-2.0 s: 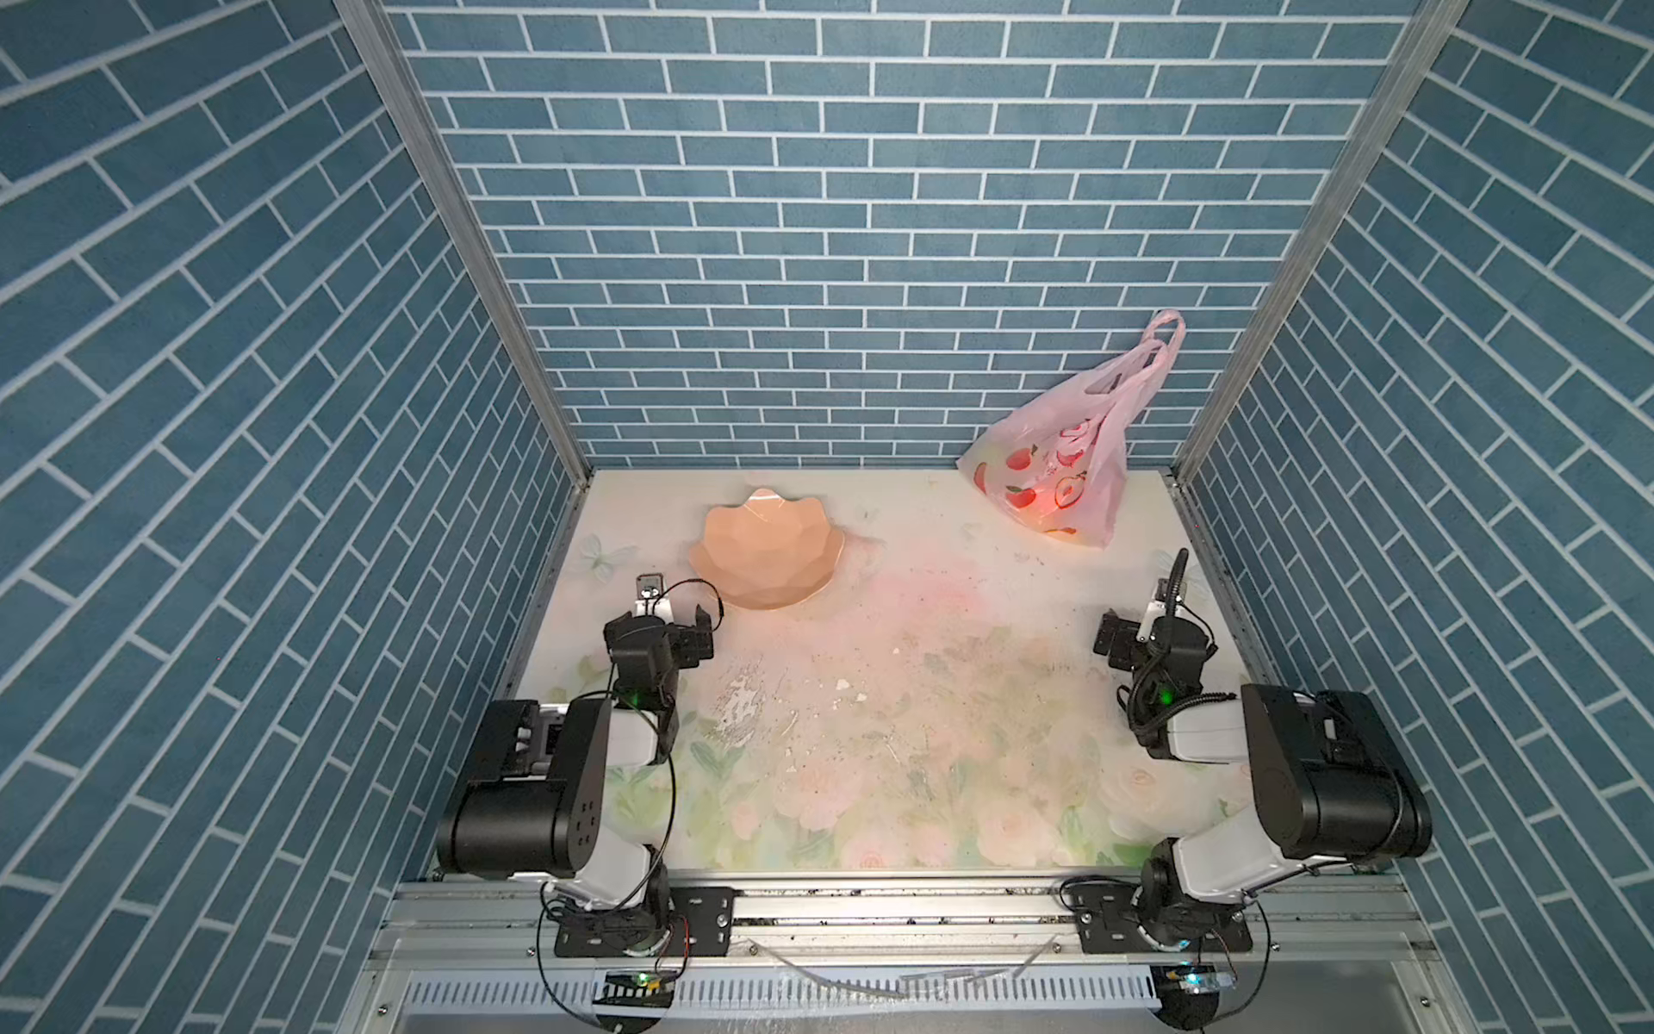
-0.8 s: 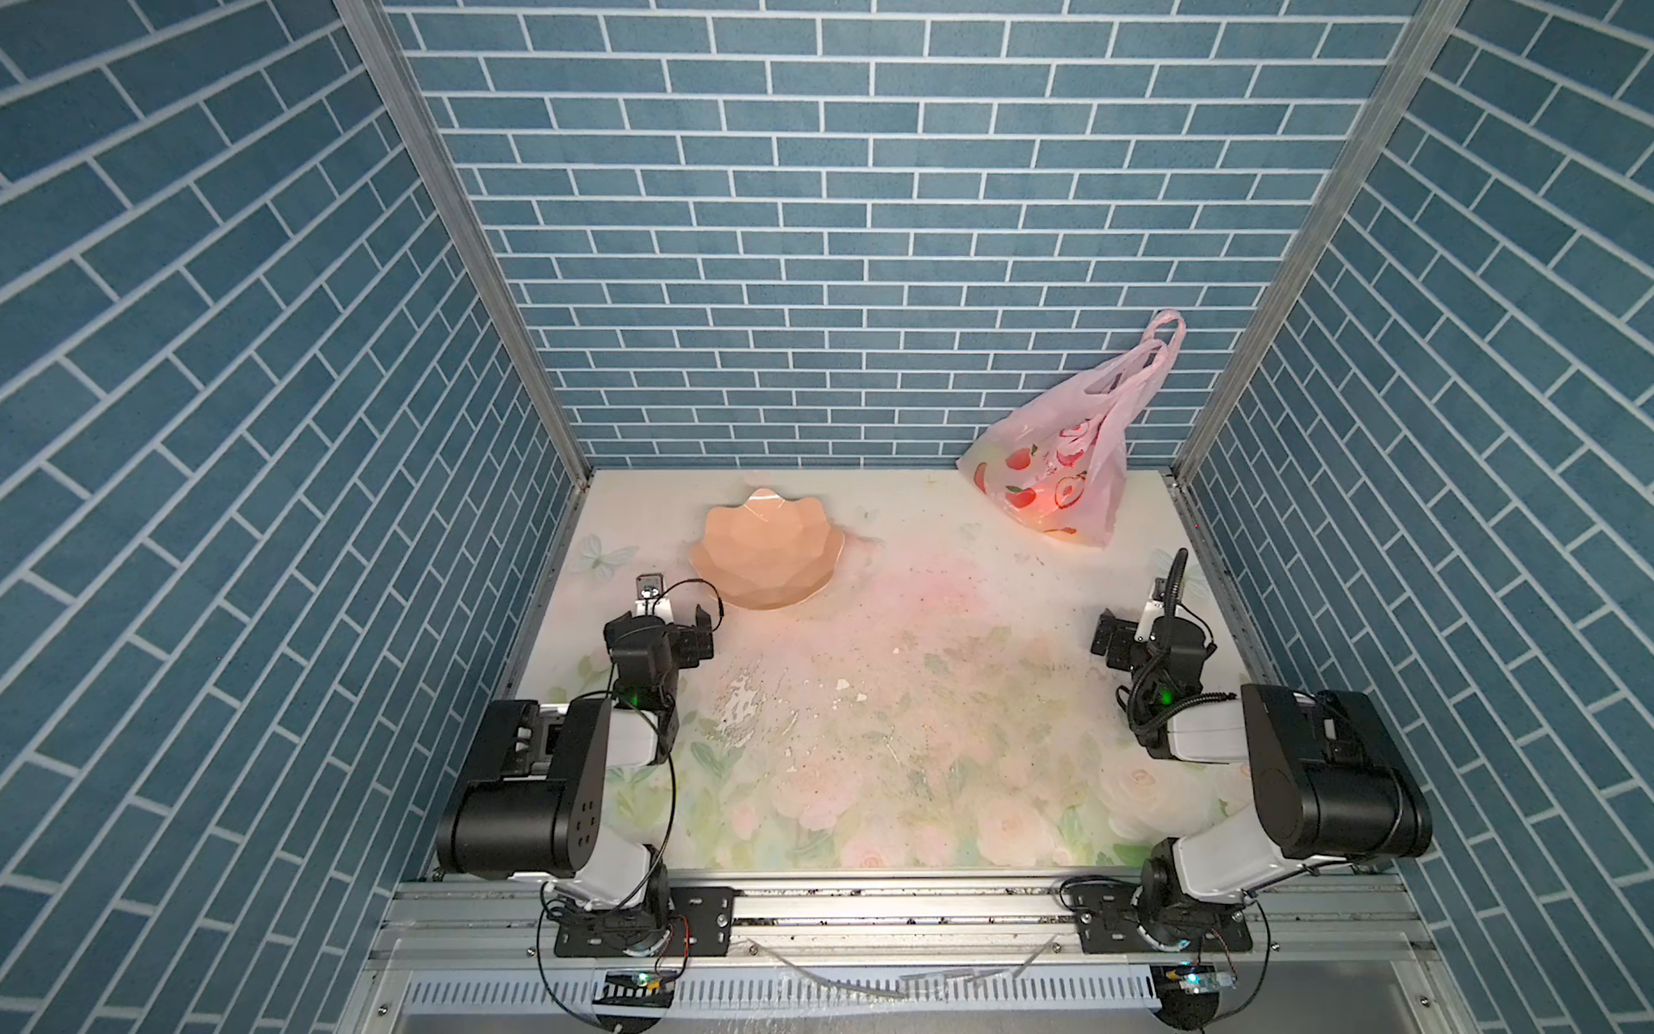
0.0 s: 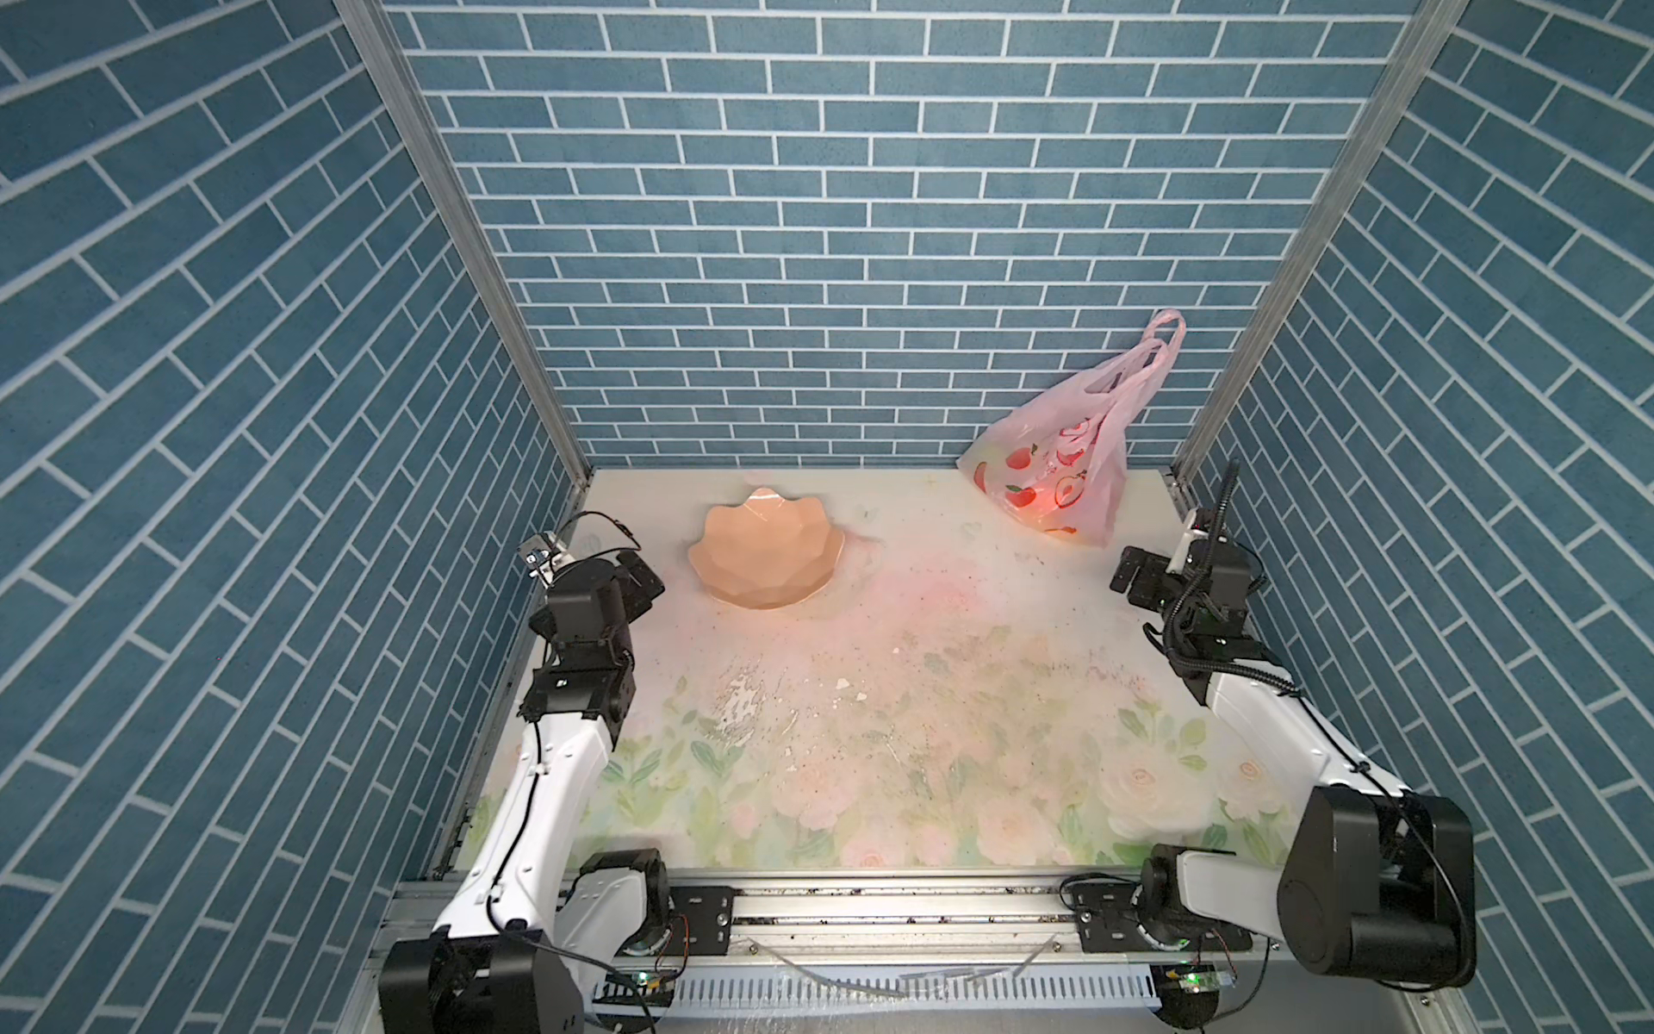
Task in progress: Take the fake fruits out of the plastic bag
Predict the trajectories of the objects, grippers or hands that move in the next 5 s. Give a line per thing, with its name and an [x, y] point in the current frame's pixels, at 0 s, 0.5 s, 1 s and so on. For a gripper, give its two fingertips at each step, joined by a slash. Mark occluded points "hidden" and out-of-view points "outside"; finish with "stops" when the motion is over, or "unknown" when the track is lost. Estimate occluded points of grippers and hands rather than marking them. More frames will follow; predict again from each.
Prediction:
peach scalloped bowl: [768, 551] [768, 551] [768, 551] [768, 551] [766, 552] [763, 555] [863, 599] [979, 671] [1004, 680] [1018, 682] [1026, 685]
robot's left gripper: [566, 594]/[627, 552] [595, 554]/[662, 523] [605, 586]/[674, 560] [609, 586]/[677, 561] [611, 586]/[679, 561] [612, 588]/[679, 564] [609, 595]/[679, 570] [616, 597]/[683, 574] [618, 597]/[686, 574] [624, 598]/[690, 575] [634, 595]/[699, 573]
robot's right gripper: [1127, 553]/[1192, 573] [1017, 578]/[1065, 589] [889, 582]/[923, 589] [826, 547]/[857, 558] [815, 571]/[833, 578] [818, 569]/[819, 570] [931, 603]/[932, 604] [1053, 703]/[1055, 704] [1068, 717]/[1070, 718] [1079, 724]/[1082, 727] [1097, 743]/[1116, 761]

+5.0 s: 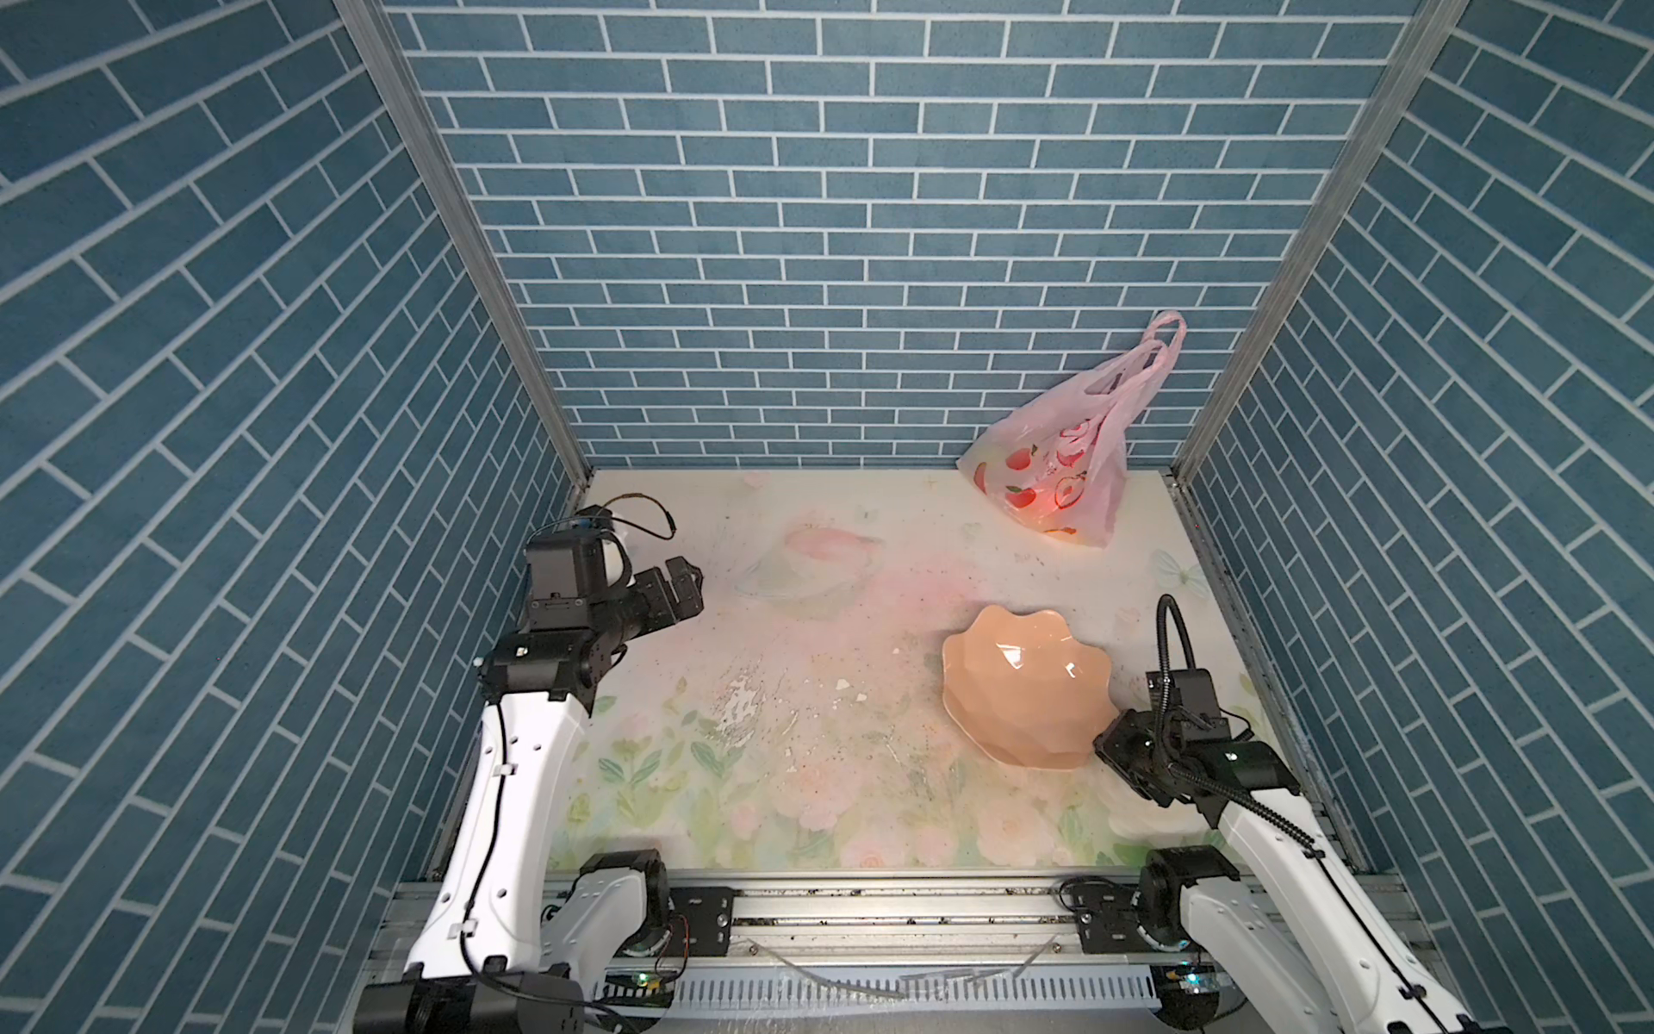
pink plastic bag: [1065, 450] [1065, 450] [1065, 450] [1065, 450] [1062, 455] [1018, 470] [898, 535] [801, 626] [803, 677] [804, 701] [804, 701]
robot's left gripper: [634, 595]/[699, 573] [728, 580]/[794, 576] [823, 536]/[883, 539] [842, 516]/[899, 521] [843, 513]/[899, 519] [795, 529]/[856, 527] [697, 584]/[762, 567] [622, 645]/[694, 617] [652, 649]/[719, 624] [709, 622]/[772, 615] [784, 616]/[850, 633]
robot's right gripper: [1097, 743]/[1116, 761] [1114, 655]/[1146, 674] [1084, 514]/[1117, 525] [1075, 467]/[1097, 471] [1076, 476]/[1077, 476] [984, 478]/[985, 478] [854, 531]/[854, 531] [757, 669]/[757, 669] [871, 708]/[887, 699] [894, 668]/[924, 657] [917, 629]/[950, 621]

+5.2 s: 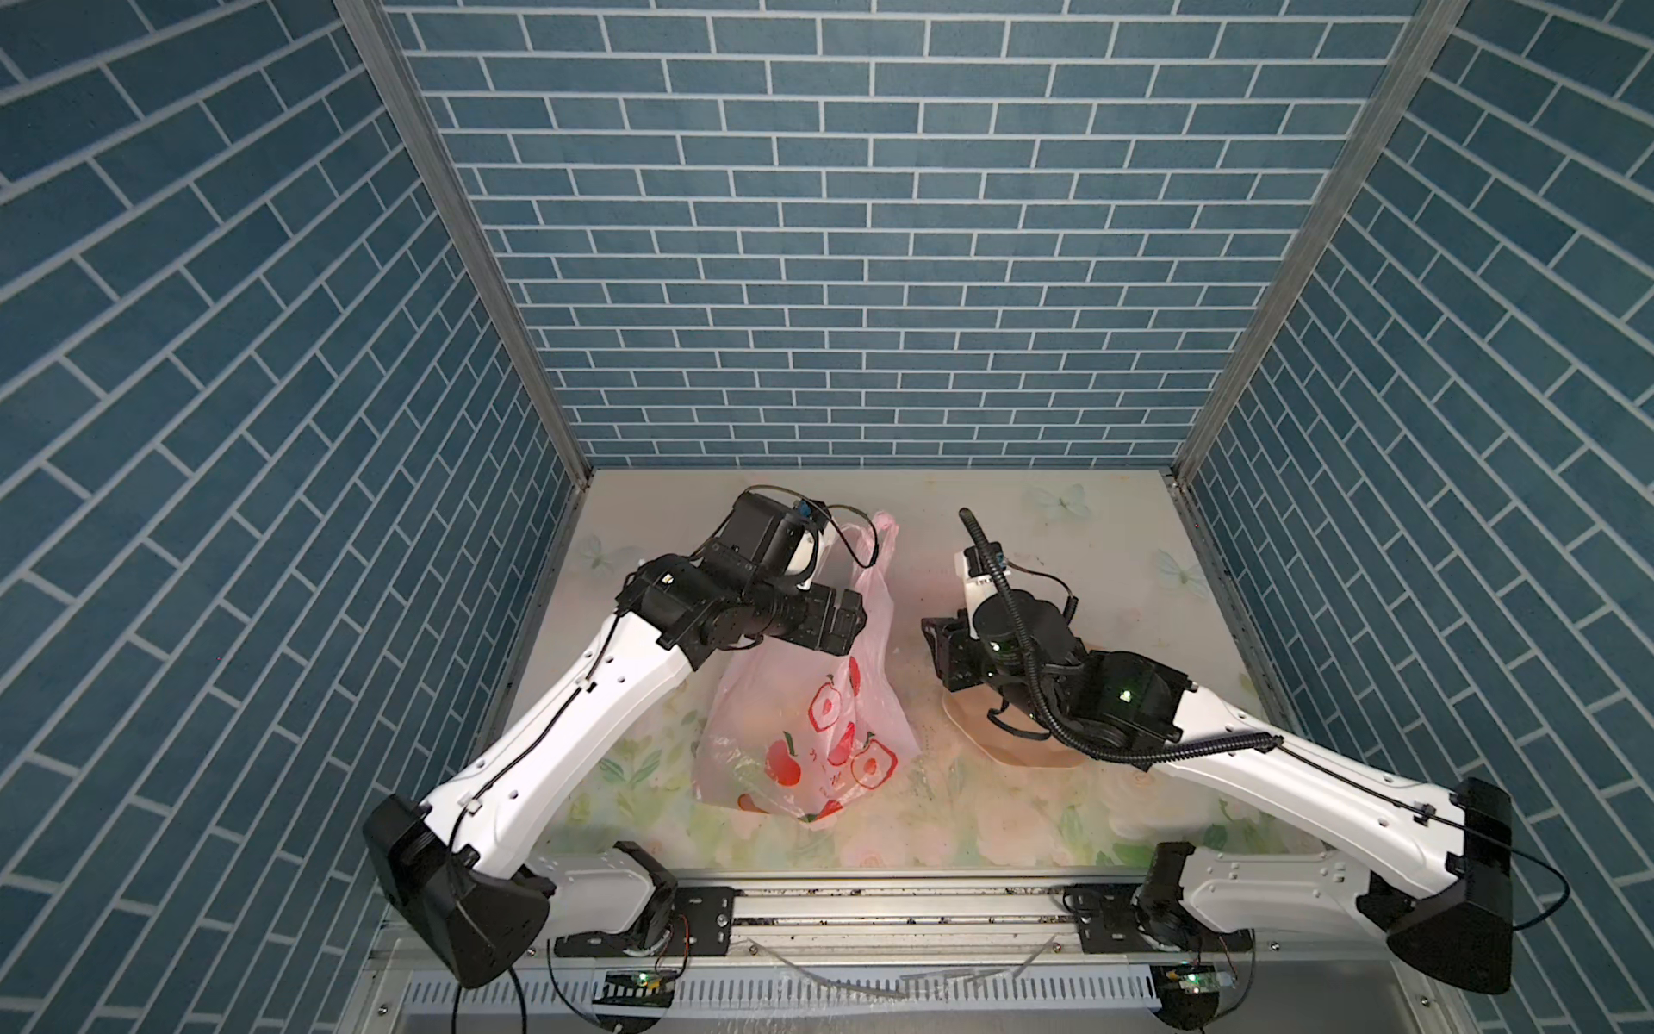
robot's left gripper: [797, 602]/[863, 621] [836, 583]/[872, 595] [824, 597]/[829, 599] [748, 680]/[752, 680] [689, 716]/[693, 715] [671, 734]/[685, 728] [694, 740]/[706, 734] [701, 776]/[733, 758] [668, 750]/[722, 720] [674, 634]/[731, 623] [769, 602]/[821, 617]
robot's right gripper: [924, 623]/[957, 615] [932, 620]/[965, 613] [917, 635]/[944, 626] [850, 634]/[867, 624] [778, 672]/[781, 671] [800, 707]/[801, 707] [870, 715]/[871, 715] [892, 735]/[892, 735] [896, 714]/[897, 714] [897, 702]/[898, 702] [876, 718]/[892, 710]

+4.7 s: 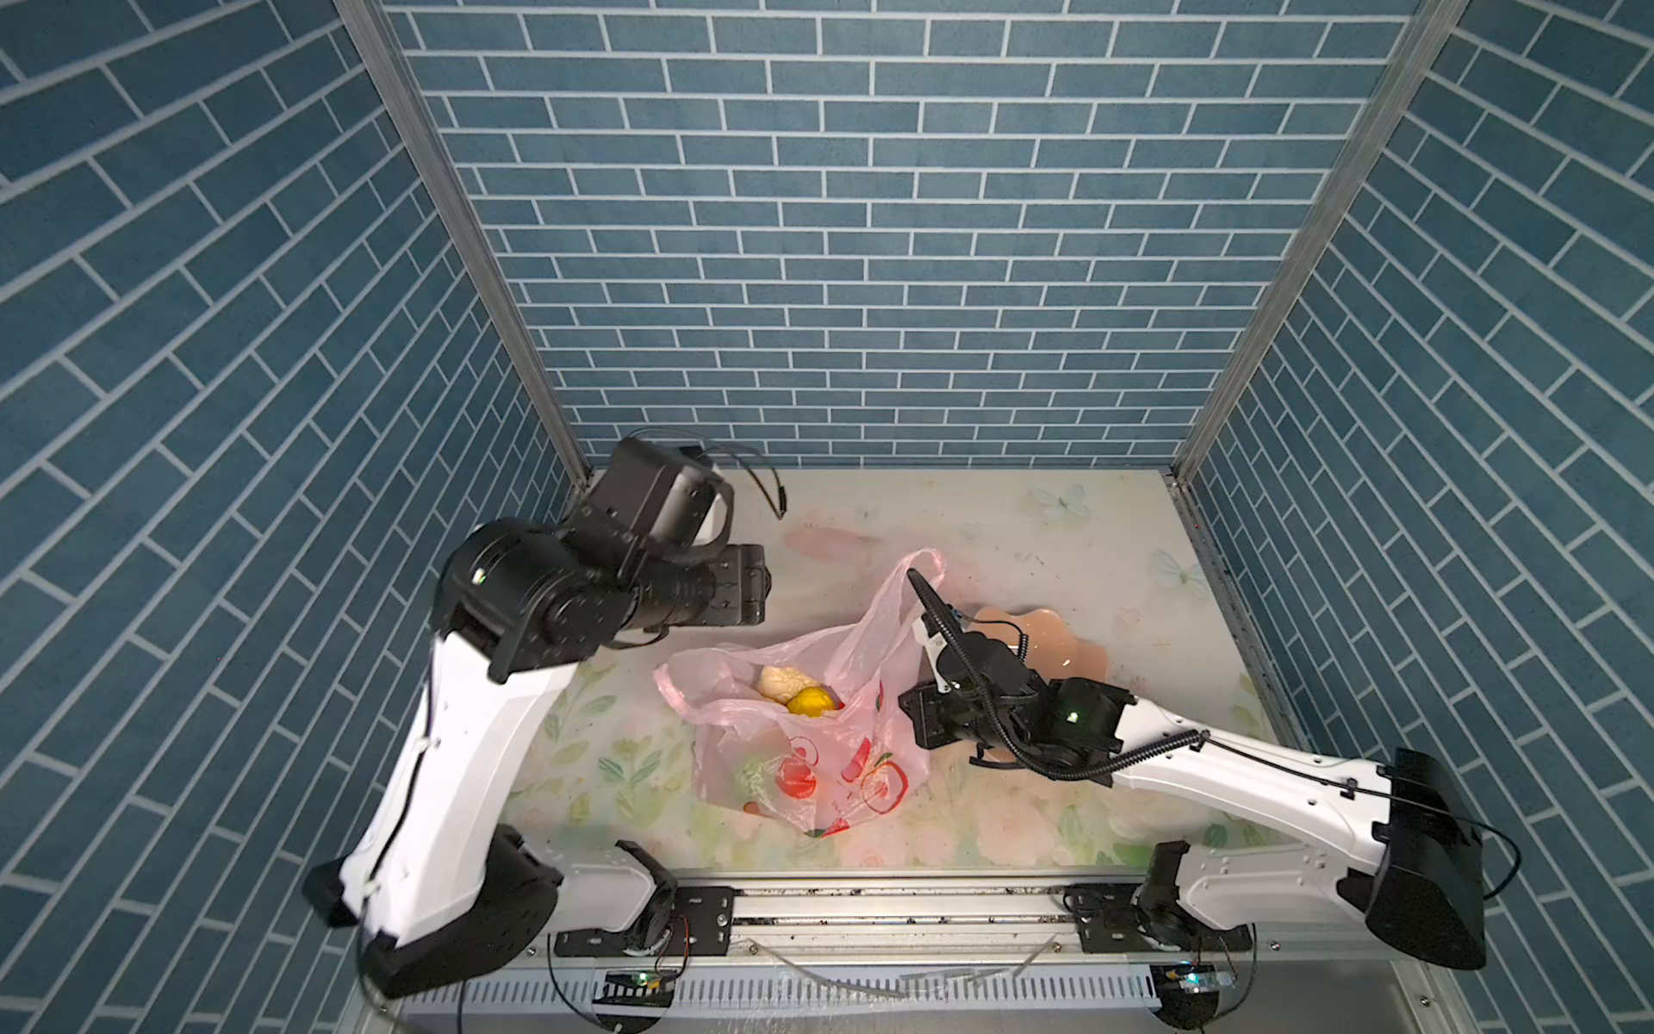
robot's left gripper: [703, 585]/[769, 583] [768, 626]/[817, 641] [771, 643]/[811, 654] [783, 641]/[812, 649] [785, 626]/[789, 627] [779, 567]/[783, 567] [739, 572]/[788, 570] [721, 630]/[797, 633] [799, 641]/[869, 659] [827, 654]/[844, 657] [744, 719]/[759, 717]
robot's right gripper: [899, 703]/[905, 701] [874, 727]/[895, 717] [870, 707]/[897, 701] [853, 689]/[875, 686] [869, 690]/[870, 690] [902, 770]/[903, 770] [892, 762]/[901, 760] [885, 742]/[896, 739] [885, 738]/[896, 736] [892, 731]/[903, 729] [869, 698]/[882, 693]

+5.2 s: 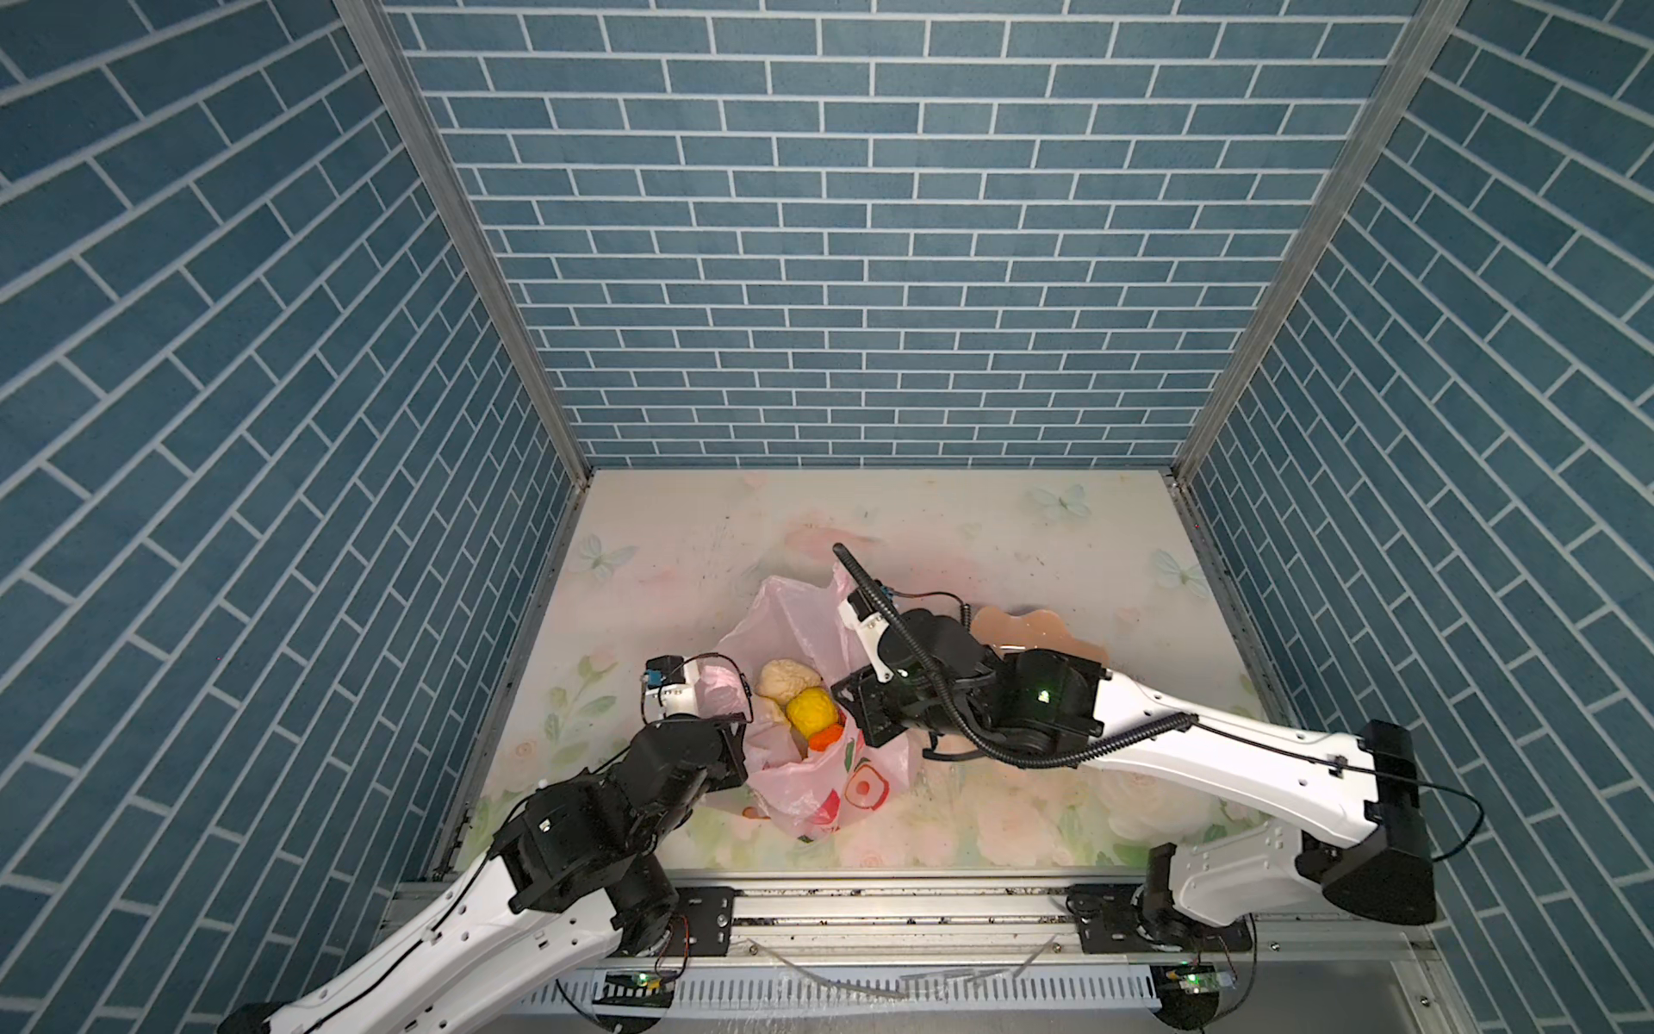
orange fake fruit: [824, 739] [826, 745] [829, 747] [840, 737] [851, 726] [853, 720] stops
robot's left gripper: [732, 722]/[746, 719] [726, 748]/[735, 745] [717, 780]/[726, 775] [719, 811]/[727, 807] [736, 802]/[744, 798] [744, 788]/[751, 784] [747, 781]/[754, 777] [736, 791]/[743, 787] [729, 805]/[736, 801] [740, 794]/[747, 790] [739, 788]/[745, 785]
robot's right gripper: [833, 693]/[845, 686] [785, 720]/[791, 717] [857, 783]/[863, 780] [892, 783]/[897, 781] [910, 706]/[915, 706] [887, 688]/[897, 685] [820, 704]/[830, 701] [827, 666]/[836, 664] [872, 620]/[881, 619] [844, 636]/[865, 629] [809, 689]/[844, 672]

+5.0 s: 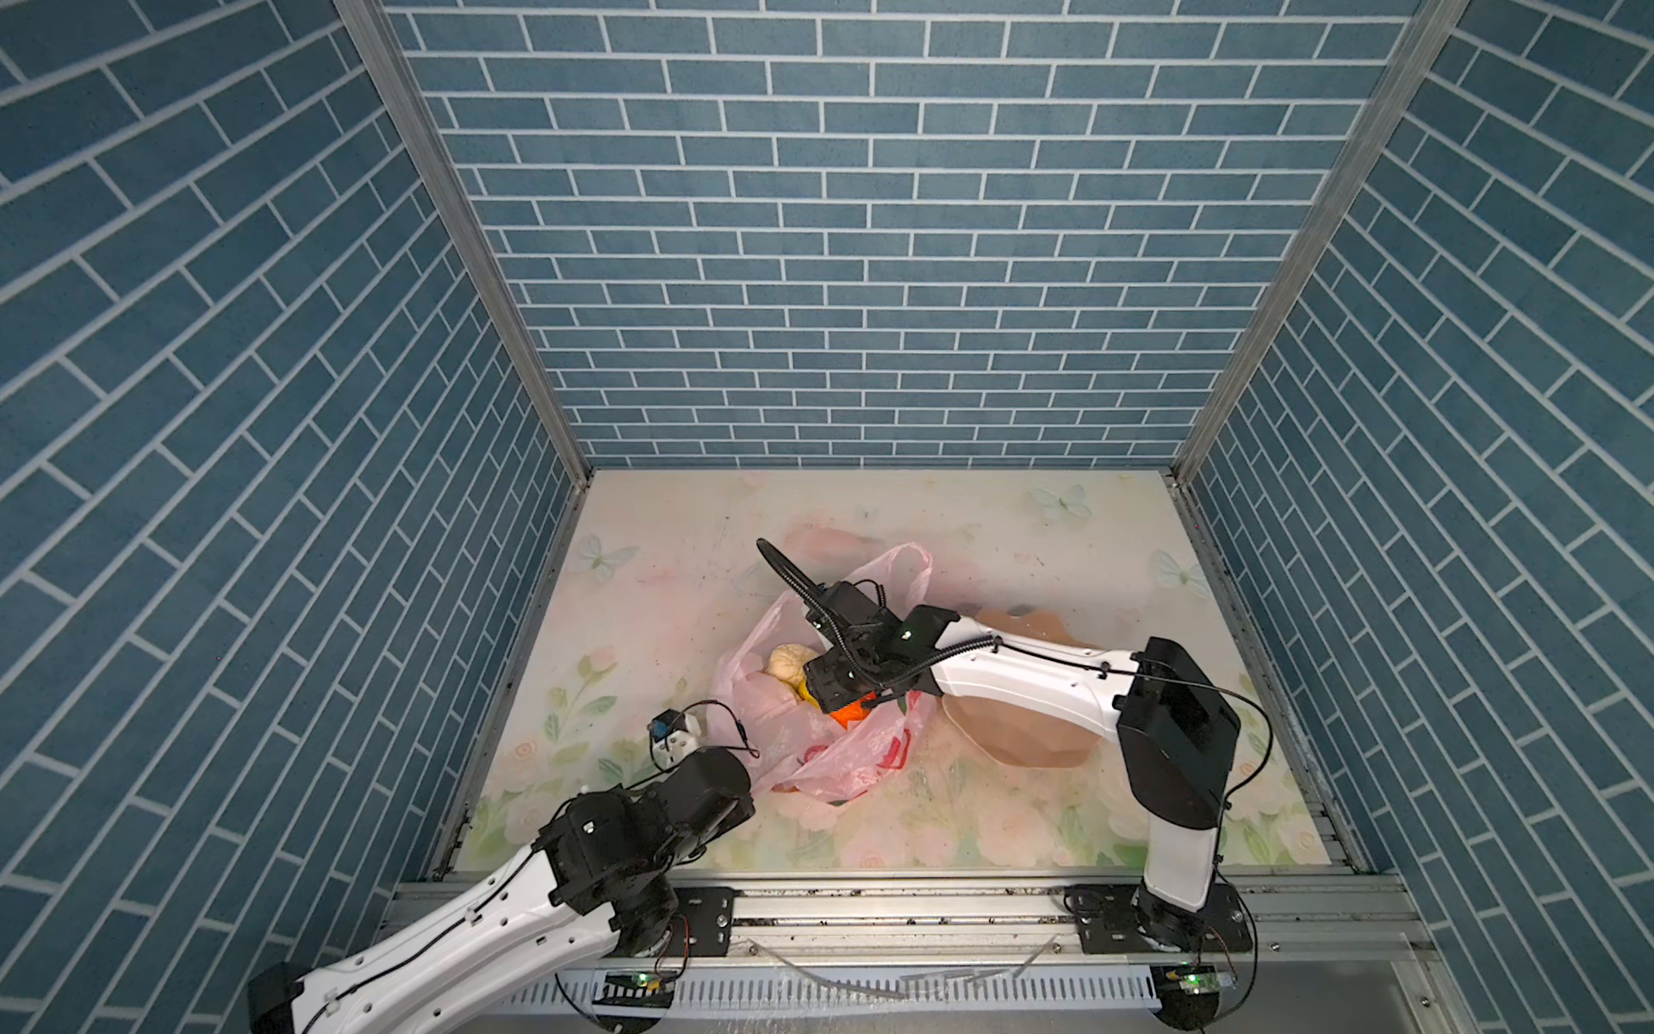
yellow fake lemon: [819, 688] [818, 687] [817, 685] [817, 679] [821, 660] [856, 646] [923, 650] [990, 655] [1011, 684] stops
robot's right gripper: [810, 687]/[844, 670] [800, 693]/[835, 675] [806, 696]/[835, 681] [815, 687]/[834, 677] [812, 657]/[832, 646] [848, 629]/[869, 617] [959, 580]/[983, 574] [1001, 649]/[1025, 646] [1003, 688]/[1026, 687] [992, 688]/[1034, 688] [1014, 664]/[1064, 664]

